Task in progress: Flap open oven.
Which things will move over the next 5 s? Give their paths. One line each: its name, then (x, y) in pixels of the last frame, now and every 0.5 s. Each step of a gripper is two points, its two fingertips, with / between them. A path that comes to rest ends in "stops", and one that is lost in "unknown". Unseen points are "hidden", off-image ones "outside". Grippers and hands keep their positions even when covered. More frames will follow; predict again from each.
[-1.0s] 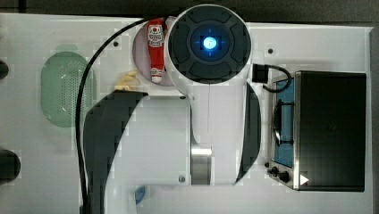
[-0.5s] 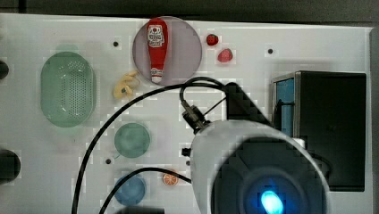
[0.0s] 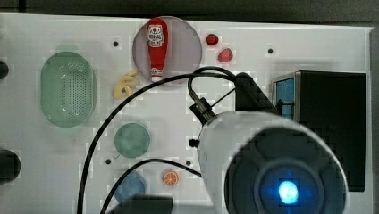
blue oven door with black handle: (284, 122) (284, 122) (284, 122) (284, 122) (284, 122) (284, 122) (284, 122) (284, 122) (281, 122) (265, 122) (255, 121)
gripper: (228, 146)/(208, 119) (220, 145)/(212, 134) (243, 134)/(234, 126) (277, 134)/(266, 129) (302, 131)/(291, 129) (304, 137)/(294, 135) (294, 131)/(284, 129) (293, 129)/(282, 129) (279, 124)/(268, 124) (252, 120)/(244, 120) (236, 121)/(229, 122)

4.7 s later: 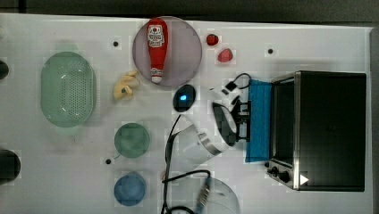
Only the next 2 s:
gripper: (244, 119)/(236, 120) (233, 123)/(227, 123) (231, 123)/(225, 123) (225, 119)/(218, 118) (201, 94)/(193, 88)

